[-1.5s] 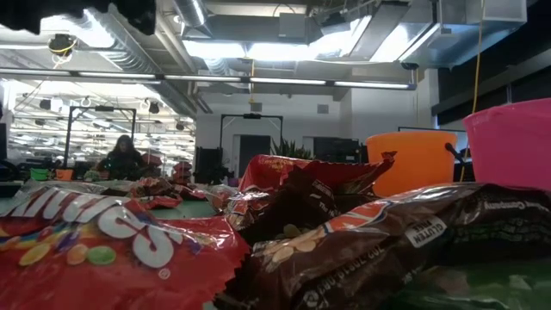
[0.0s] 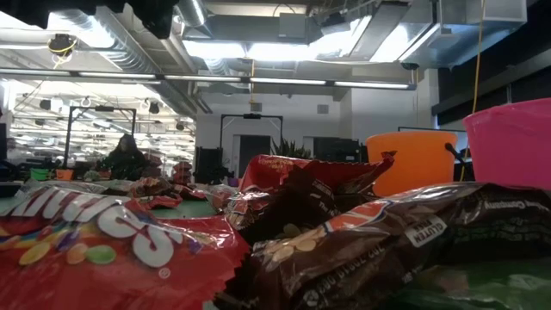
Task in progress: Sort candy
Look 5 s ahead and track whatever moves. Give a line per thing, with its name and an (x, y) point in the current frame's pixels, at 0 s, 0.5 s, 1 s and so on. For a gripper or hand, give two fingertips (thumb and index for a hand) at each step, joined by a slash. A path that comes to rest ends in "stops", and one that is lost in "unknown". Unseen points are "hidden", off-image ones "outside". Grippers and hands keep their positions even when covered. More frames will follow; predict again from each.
left robot hand: (164, 36)/(117, 10) (161, 37)/(123, 11) (158, 37)/(129, 12) outside outside outside outside outside outside outside outside

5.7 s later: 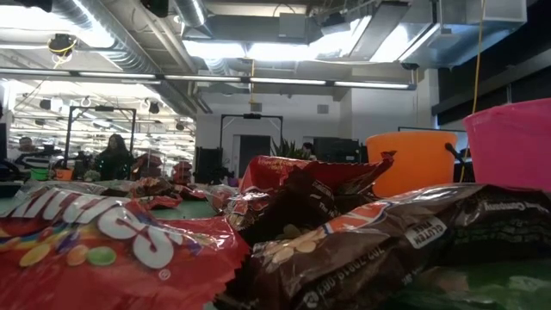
brown candy packet: hidden hidden hidden hidden hidden hidden (484, 10) (392, 10) (277, 10) (231, 16) (232, 25)
left robot hand: outside outside outside outside outside outside (181, 28)/(141, 5) (178, 23)/(141, 5) (174, 18)/(140, 5) (171, 19)/(137, 6) (170, 26)/(131, 6)
right robot hand: outside outside outside outside outside outside outside outside (237, 2)/(226, 28) (234, 8)/(228, 34) (229, 18)/(233, 45)
robot's right gripper: outside outside outside outside outside outside outside (370, 34)/(376, 40) outside/(236, 7) (212, 25)/(217, 30) (209, 41)/(214, 46)

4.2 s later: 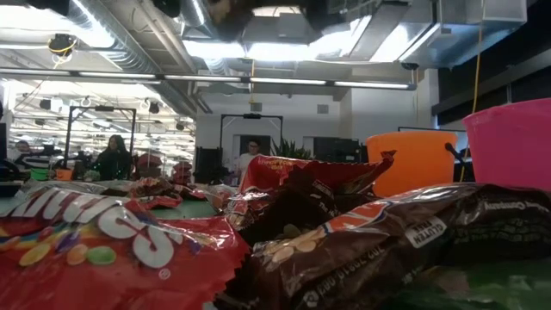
brown candy packet: (231, 10) (231, 20) (232, 29) (233, 26) (233, 20) (231, 15) (230, 11) (229, 7) (228, 4) hidden hidden
left robot hand: (172, 15)/(140, 5) (171, 22)/(134, 6) (169, 28)/(128, 7) (176, 34)/(135, 9) (185, 50)/(193, 14) (199, 64)/(211, 18) (206, 63)/(217, 21) (211, 59)/(223, 23) (215, 56)/(227, 24) outside outside
right robot hand: (237, 2)/(226, 28) (232, 12)/(230, 38) (227, 22)/(235, 49) (226, 18)/(239, 47) (226, 10)/(239, 39) (230, 3)/(237, 31) (233, 2)/(238, 25) (237, 2)/(240, 20) (239, 2)/(241, 15) outside outside
robot's left gripper: outside outside outside outside (218, 5)/outside (237, 16)/outside (246, 3)/outside outside outside outside outside
robot's right gripper: (212, 1)/(217, 9) (211, 33)/(216, 38) (216, 44)/(220, 50) (225, 23)/(228, 31) (227, 17)/(230, 24) (225, 4)/(228, 12) outside/(227, 5) outside/(226, 0) outside/(227, 2) outside outside

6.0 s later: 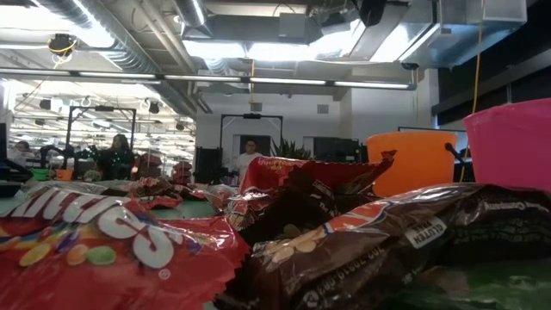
robot's right gripper: outside outside outside outside outside outside outside outside outside outside (540, 77)/(543, 78)

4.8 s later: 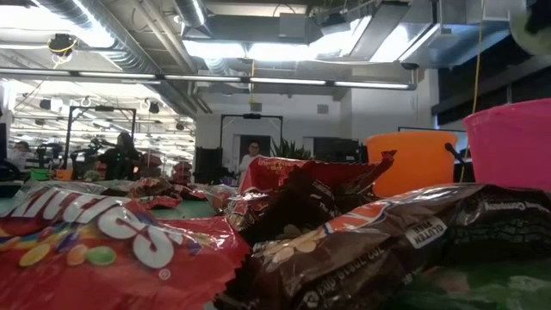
green wrapped candy: hidden hidden hidden hidden hidden hidden hidden hidden hidden (499, 25) (518, 93)
robot's right gripper: (539, 36)/(541, 37) (524, 76)/(533, 79) outside outside outside outside outside outside outside (511, 50)/(511, 50) outside

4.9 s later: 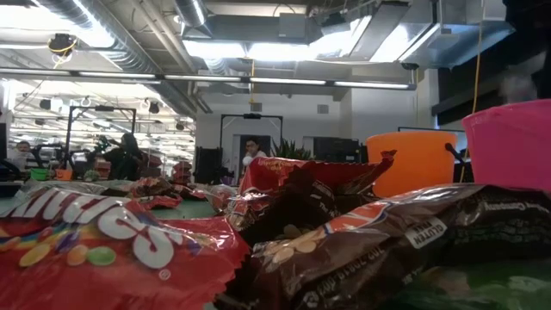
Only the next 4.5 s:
robot's right gripper: (549, 100)/outside outside outside/(544, 77) outside outside outside outside outside outside outside

